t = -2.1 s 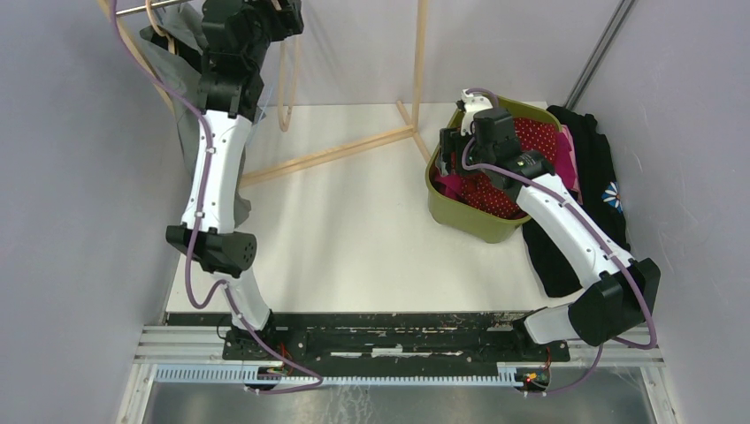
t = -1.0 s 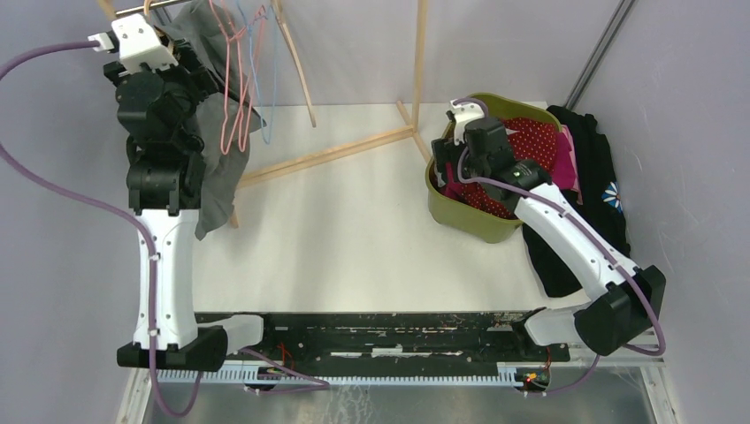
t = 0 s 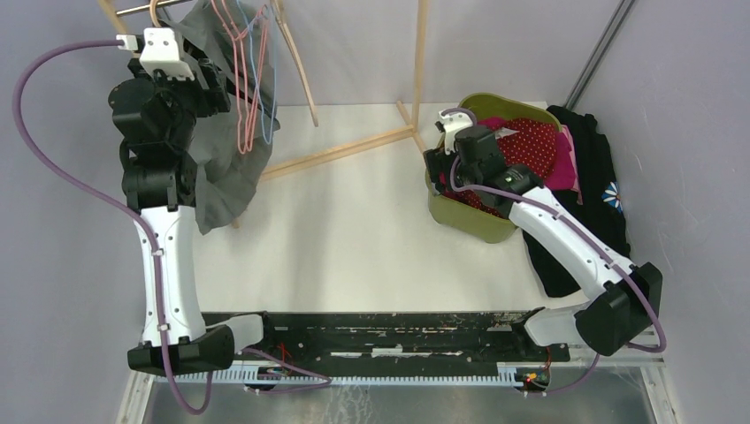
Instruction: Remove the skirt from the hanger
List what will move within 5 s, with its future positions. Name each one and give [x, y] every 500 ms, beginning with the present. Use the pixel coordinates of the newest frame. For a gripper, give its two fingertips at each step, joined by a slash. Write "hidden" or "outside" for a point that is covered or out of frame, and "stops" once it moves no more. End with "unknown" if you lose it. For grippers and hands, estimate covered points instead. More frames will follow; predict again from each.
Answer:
grey pleated skirt: [220, 117] [217, 117] [219, 113] [220, 111] [220, 109] [219, 104] [218, 102] [221, 105] [224, 100] [235, 96] [239, 99]
wooden skirt hanger: [180, 61] [184, 52] [187, 49] [191, 46] [193, 43] [191, 38] [190, 37] [189, 40] [191, 39] [199, 39] [200, 39]
robot's left gripper: [183, 72]/[221, 73] [161, 57]/[199, 52] [183, 102]/[215, 97] [191, 100]/[216, 97] [188, 95]/[212, 92] [179, 78]/[202, 71] [189, 78]/[211, 72] [170, 65]/[208, 59] [176, 66]/[210, 62] [204, 63]/[225, 62] [180, 60]/[201, 54]
robot's right gripper: [430, 180]/[458, 169] [432, 184]/[460, 175] [430, 187]/[457, 177] [428, 189]/[455, 179] [426, 190]/[452, 181] [426, 193]/[450, 182] [427, 197]/[451, 187] stops

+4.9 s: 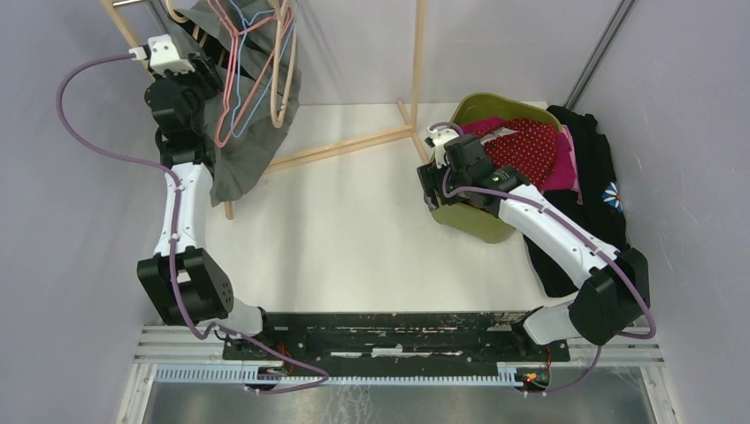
grey pleated skirt: [241, 97] [230, 104] [219, 110] [222, 110] [220, 107] [221, 100] [222, 91] [215, 93] [230, 125] [246, 157] [261, 189]
wooden skirt hanger: [202, 40] [192, 36] [183, 33] [181, 33] [183, 33] [191, 41] [195, 48] [190, 54] [208, 89] [227, 124] [246, 159]
robot's left gripper: [188, 62]/[209, 58] [172, 45]/[174, 44] [157, 34]/[191, 27] [162, 51]/[196, 39] [171, 71]/[204, 59] [195, 84]/[213, 78] [210, 81]/[214, 80] [189, 64]/[193, 63] [197, 85]/[201, 84] [213, 136]/[217, 135] [252, 192]/[256, 191]

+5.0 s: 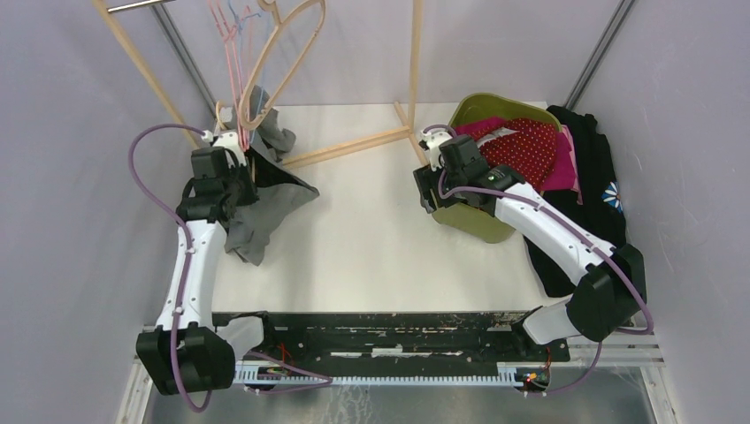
grey pleated skirt: [260, 187] [280, 204] [302, 215] [331, 212] [362, 211] [367, 210] [365, 209] [363, 210] [361, 214] [364, 214] [368, 210]
wooden skirt hanger: [244, 157] [278, 178] [311, 194] [340, 185] [366, 174] [374, 169] [375, 167] [376, 167] [379, 175] [383, 177] [386, 172]
robot's left gripper: [250, 189]/[255, 189] [275, 218]/[279, 218] [309, 231]/[312, 232] [353, 210]/[356, 212] [355, 204]/[358, 207] [349, 205]/[352, 208] [349, 207]/[352, 210] [346, 208]/[349, 211] [347, 212]/[350, 215] [362, 191]/[364, 195] [354, 203]/[356, 207]
robot's right gripper: [422, 203]/[443, 193] [423, 198]/[444, 187] [423, 196]/[445, 185] [393, 194]/[412, 175] [386, 189]/[403, 173] [414, 164]/[414, 164] [427, 121]/[427, 121] [423, 120]/[424, 119] [413, 144]/[428, 127] [423, 180]/[434, 157] [442, 162]/[454, 139]

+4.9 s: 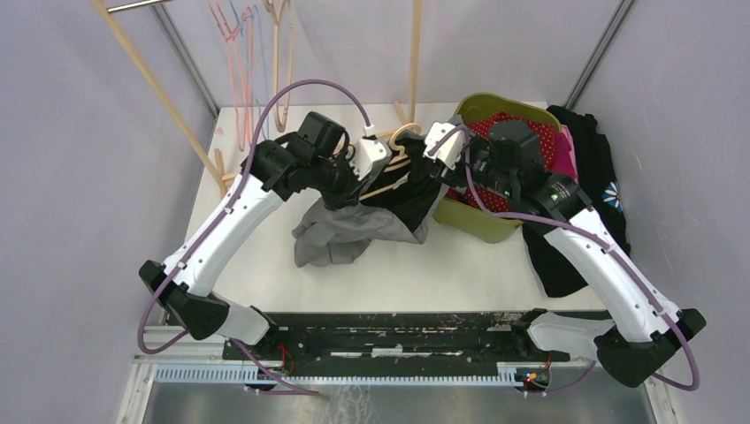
grey pleated skirt: [368, 210] [368, 213] [362, 217] [358, 219] [361, 202] [363, 209] [371, 215] [388, 201] [382, 199] stops
wooden skirt hanger: [387, 171] [383, 175] [375, 173] [373, 168] [375, 157] [379, 162] [384, 165] stops
robot's left gripper: [356, 199]/[358, 203] [357, 206]/[358, 210] [345, 209]/[347, 213] [328, 210]/[331, 214] [318, 123]/[337, 141] [352, 125]/[364, 141] [365, 173]/[369, 181] [327, 165]/[327, 165] [305, 126]/[306, 126] [326, 130]/[340, 148] [344, 158]/[345, 159]
robot's right gripper: [440, 165]/[452, 142] [427, 166]/[437, 141] [408, 162]/[414, 135] [401, 177]/[402, 171] [412, 167]/[414, 162] [415, 171]/[416, 167] [420, 172]/[422, 167] [425, 165]/[427, 160] stops

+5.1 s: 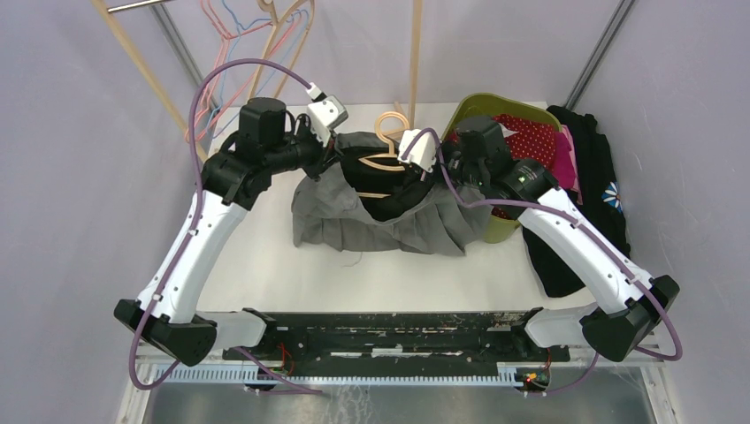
grey pleated skirt: [382, 201] [382, 201] [382, 202] [382, 202] [384, 203] [387, 204] [388, 209] [388, 218] [388, 220] [388, 216] [385, 211]
robot's left gripper: [344, 156]/[344, 156] [304, 128]/[304, 128] [274, 107]/[304, 126] [325, 118]/[340, 138] [362, 152]/[368, 168] [370, 161]/[374, 174] [372, 159]/[377, 173] [372, 147]/[378, 163] [371, 160]/[377, 177] [373, 172]/[377, 192] [378, 172]/[381, 184]

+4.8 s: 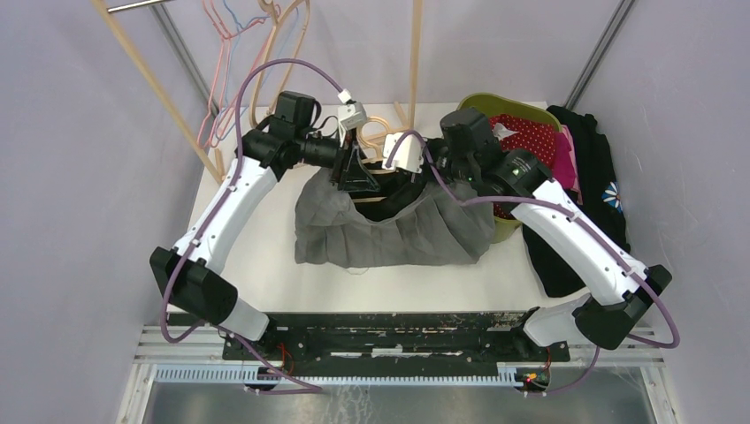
grey pleated skirt: [389, 214] [376, 203] [362, 198] [346, 200] [338, 220] [341, 244] stops
wooden skirt hanger: [376, 169] [368, 160] [361, 153] [353, 147] [343, 168] [332, 199] stops
robot's left gripper: [378, 176]/[381, 188] [356, 149]/[367, 162] [351, 141]/[363, 155] [338, 132]/[352, 143] [340, 134]/[340, 134] [331, 153]/[331, 153] [319, 183]/[325, 183] [316, 197]/[324, 195] [315, 196]/[328, 194] [304, 189]/[322, 188] [302, 196]/[324, 197]
robot's right gripper: [417, 162]/[418, 157] [410, 148]/[411, 143] [409, 135]/[413, 125] [407, 125]/[422, 100] [406, 120]/[416, 104] [398, 146]/[408, 128] [399, 161]/[407, 145] [407, 159]/[414, 147] stops

